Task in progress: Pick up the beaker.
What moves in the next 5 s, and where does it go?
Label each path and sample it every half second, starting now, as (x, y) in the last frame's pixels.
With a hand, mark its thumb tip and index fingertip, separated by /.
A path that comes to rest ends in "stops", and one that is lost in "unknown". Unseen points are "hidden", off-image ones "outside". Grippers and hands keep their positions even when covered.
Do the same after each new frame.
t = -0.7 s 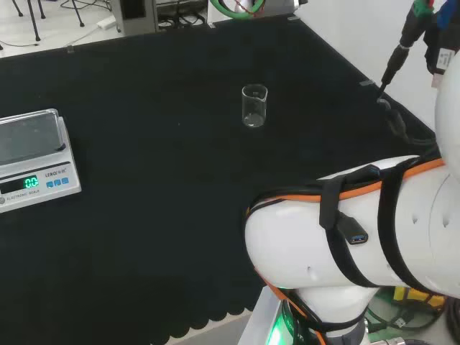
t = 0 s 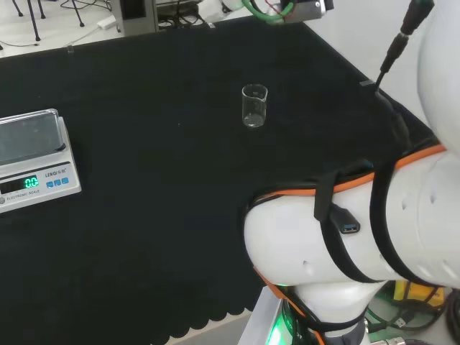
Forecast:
clear glass beaker: (254, 106) (254, 106) (254, 106) (254, 106) (254, 106) (254, 106) (254, 106) (254, 105) (252, 103) (247, 96) (221, 88)
robot hand: (204, 12)/(234, 0) (213, 43)/(242, 22) (219, 74)/(247, 45) (220, 94)/(247, 63) (238, 92)/(262, 63) (250, 98)/(273, 71) (245, 104)/(267, 77) (245, 113)/(262, 86) (242, 110)/(255, 86) (237, 103)/(250, 80) (211, 95)/(223, 71)

